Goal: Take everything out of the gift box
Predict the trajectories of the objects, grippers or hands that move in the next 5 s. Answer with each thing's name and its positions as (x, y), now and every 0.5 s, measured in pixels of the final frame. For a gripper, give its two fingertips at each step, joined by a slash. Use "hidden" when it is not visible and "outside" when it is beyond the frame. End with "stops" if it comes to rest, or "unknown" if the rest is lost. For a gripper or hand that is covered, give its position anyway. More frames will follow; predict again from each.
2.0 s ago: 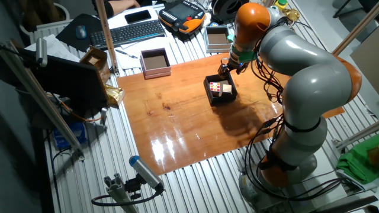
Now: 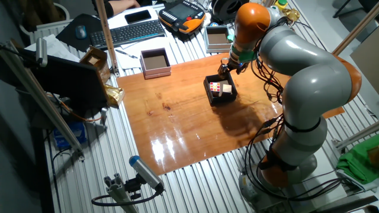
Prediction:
gripper: (221, 77)/(236, 73) (221, 77)/(236, 73) (221, 77)/(236, 73) (224, 78)/(233, 74) (227, 77)/(230, 76) stops

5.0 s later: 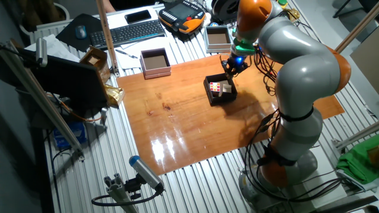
gripper: (228, 77)/(228, 77) (227, 77)/(228, 77) (221, 78)/(229, 79) (220, 79)/(231, 81) (220, 83)/(231, 85) (220, 84)/(231, 86) (221, 86)/(231, 88) (221, 88)/(231, 89) stops

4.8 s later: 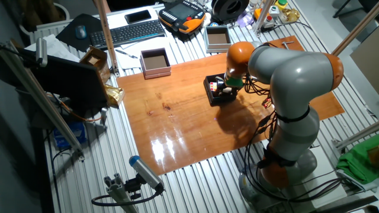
wooden block: (227, 89) (227, 90) (227, 90) (227, 90) (227, 89) (226, 87) (223, 86) (218, 89) (216, 92) stops
gripper: (220, 90)/(230, 91) (221, 90)/(231, 91) (221, 91)/(231, 91) (221, 91)/(230, 92) (221, 90)/(229, 90) (220, 86)/(229, 87) (217, 84)/(226, 85) (213, 85)/(219, 86) (213, 85)/(218, 86) (214, 85)/(222, 85) (214, 86)/(222, 86)

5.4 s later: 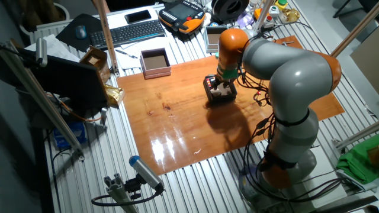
gripper: (214, 88)/(222, 87) (212, 92)/(223, 88) (212, 92)/(223, 89) (212, 94)/(222, 90) (212, 95)/(222, 91) (211, 96)/(221, 92) (212, 96)/(223, 92) (213, 96)/(222, 92) (213, 95)/(221, 92) (215, 92)/(222, 89) (215, 90)/(223, 87)

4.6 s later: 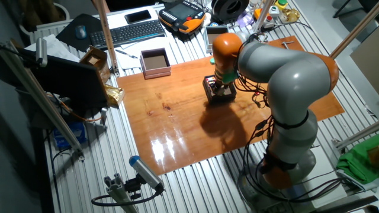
wooden block: (219, 91) (217, 89) (212, 94) (210, 97) (210, 98) (210, 98) (210, 99) (210, 99) (210, 99) (210, 100) (205, 104)
gripper: (215, 92)/(223, 88) (214, 90)/(223, 87) (207, 93)/(216, 92) (204, 99)/(213, 98) (204, 99)/(213, 99) (205, 100)/(214, 99) (205, 100)/(214, 100) (205, 100)/(214, 100) (205, 100)/(214, 100) (205, 100)/(214, 100) (199, 104)/(209, 104)

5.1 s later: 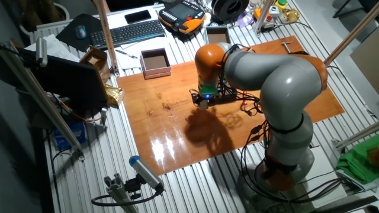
wooden block: (204, 105) (203, 108) (203, 114) stops
gripper: (199, 105)/(208, 104) (197, 106)/(207, 105) (195, 104)/(209, 104) (198, 95)/(213, 94) (205, 87)/(220, 86) (210, 83)/(224, 82) (210, 83)/(224, 82) (210, 83)/(224, 83) (211, 84)/(224, 83) stops

